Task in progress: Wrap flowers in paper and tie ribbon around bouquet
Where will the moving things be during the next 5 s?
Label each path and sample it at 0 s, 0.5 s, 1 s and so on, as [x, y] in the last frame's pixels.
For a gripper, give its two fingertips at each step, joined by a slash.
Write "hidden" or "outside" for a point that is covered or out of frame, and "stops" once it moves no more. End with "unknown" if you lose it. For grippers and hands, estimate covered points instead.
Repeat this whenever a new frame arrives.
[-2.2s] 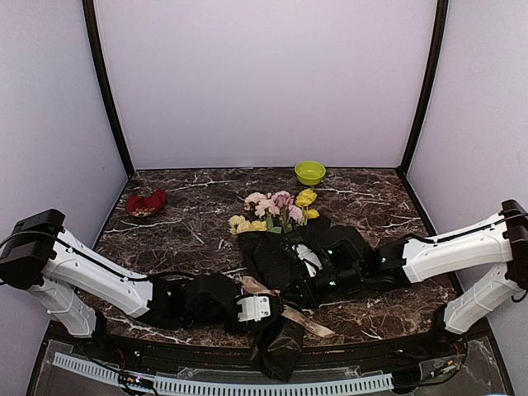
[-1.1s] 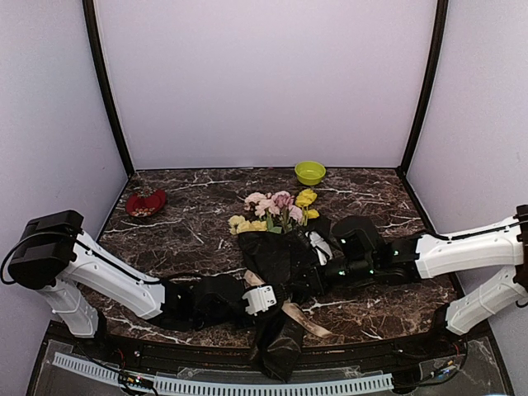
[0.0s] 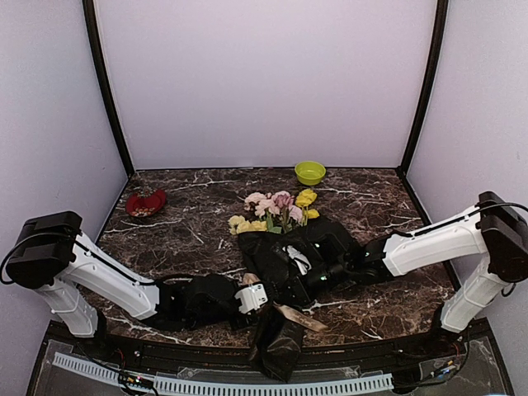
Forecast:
robot's left gripper: [268, 297]/[268, 297] [271, 295]/[271, 295] [270, 295]/[270, 295] [270, 296]/[270, 296] [269, 297]/[269, 297] [267, 297]/[267, 297] [260, 293]/[260, 293] [267, 297]/[267, 297] [268, 294]/[268, 294] [266, 292]/[267, 295] [264, 287]/[266, 290]
robot's right gripper: [274, 299]/[275, 299] [273, 294]/[273, 294] [281, 289]/[282, 288] [284, 288]/[287, 285] [272, 297]/[275, 294] [267, 296]/[268, 295] [270, 301]/[270, 300] [268, 300]/[270, 298] [269, 301]/[271, 299] [274, 296]/[274, 296] [276, 295]/[277, 295]

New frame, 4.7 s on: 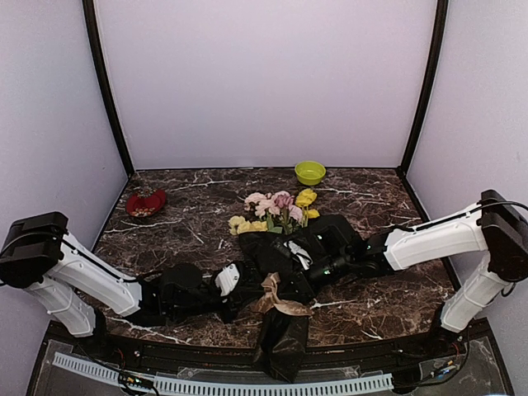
robot's left gripper: [260, 286]/[263, 291] [272, 289]/[274, 294] [277, 291]/[277, 291] [269, 292]/[269, 292] [267, 293]/[267, 293] [266, 294]/[266, 294] [265, 289]/[268, 297] [279, 276]/[284, 287] [281, 290]/[281, 290] [270, 291]/[270, 291] [267, 293]/[267, 293]

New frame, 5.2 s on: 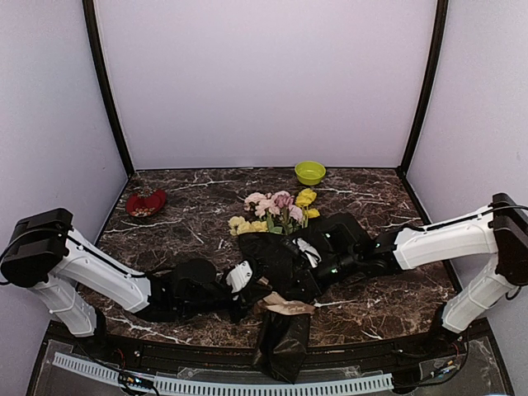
robot's left gripper: [271, 290]/[271, 290] [283, 288]/[283, 288] [284, 285]/[284, 285] [283, 285]/[283, 285] [283, 286]/[283, 286] [264, 275]/[273, 291] [256, 300]/[260, 313] [263, 297]/[264, 300] [271, 291]/[271, 291] stops
robot's right gripper: [282, 293]/[286, 290] [282, 289]/[286, 286] [286, 294]/[289, 289] [284, 299]/[287, 294] [280, 294]/[280, 294] [282, 296]/[282, 296] [280, 293]/[280, 293] [280, 294]/[280, 294] [281, 293]/[281, 293] [282, 295]/[286, 290] [297, 285]/[299, 283]

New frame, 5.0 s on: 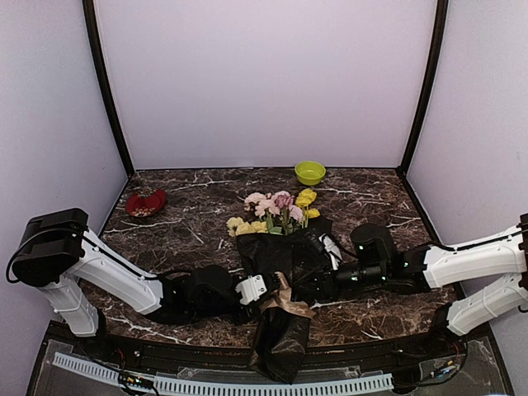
robot's left gripper: [272, 295]/[272, 295] [272, 296]/[272, 296] [272, 297]/[272, 297] [272, 298]/[272, 298] [274, 298]/[274, 298] [268, 295]/[270, 298] [264, 294]/[264, 295] [265, 305]/[265, 305] [268, 302]/[268, 302] [264, 305]/[264, 305] [269, 301]/[269, 301]
robot's right gripper: [295, 285]/[298, 282] [293, 297]/[294, 297] [282, 299]/[283, 299] [275, 299]/[276, 298] [274, 300]/[275, 298] [276, 294]/[276, 294] [277, 295]/[277, 295] [276, 299]/[276, 298] [271, 304]/[273, 301] [266, 297]/[267, 296] [271, 301]/[272, 299]

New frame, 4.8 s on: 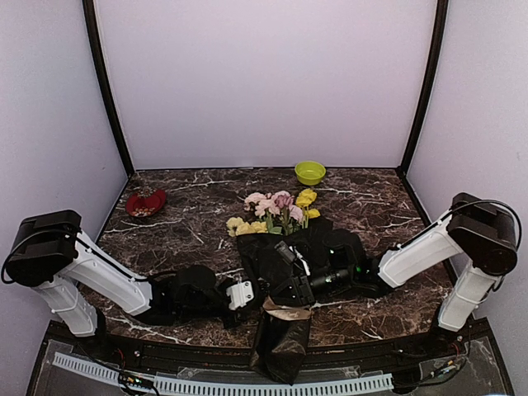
robot's left gripper: [267, 302]/[267, 302] [271, 304]/[271, 304] [274, 302]/[274, 302] [272, 302]/[272, 302] [267, 297]/[268, 301] [267, 295]/[268, 302] [261, 295]/[262, 301] [272, 289]/[274, 298] [274, 295]/[275, 299] [272, 296]/[272, 296] [267, 291]/[267, 291]

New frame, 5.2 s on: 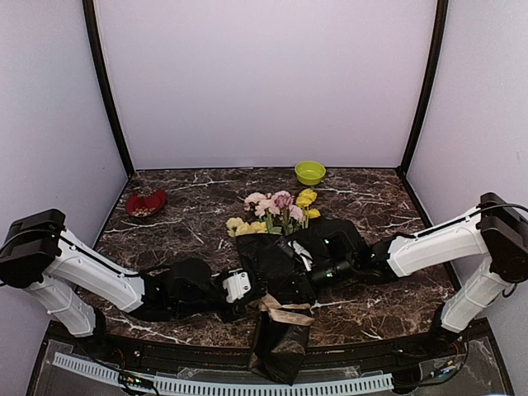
robot's left gripper: [265, 293]/[265, 293] [264, 293]/[264, 293] [266, 292]/[266, 292] [267, 292]/[267, 292] [266, 294]/[266, 294] [264, 291]/[264, 291] [263, 293]/[263, 293] [265, 292]/[265, 292] [266, 291]/[266, 291] [246, 269]/[255, 291] [255, 281]/[261, 302]
robot's right gripper: [274, 294]/[274, 294] [272, 294]/[272, 293] [266, 300]/[267, 298] [264, 305]/[266, 302] [263, 301]/[263, 301] [268, 297]/[268, 297] [277, 292]/[278, 291] [273, 296]/[276, 291] [269, 301]/[269, 301] [272, 304]/[272, 304] [276, 306]/[276, 306]

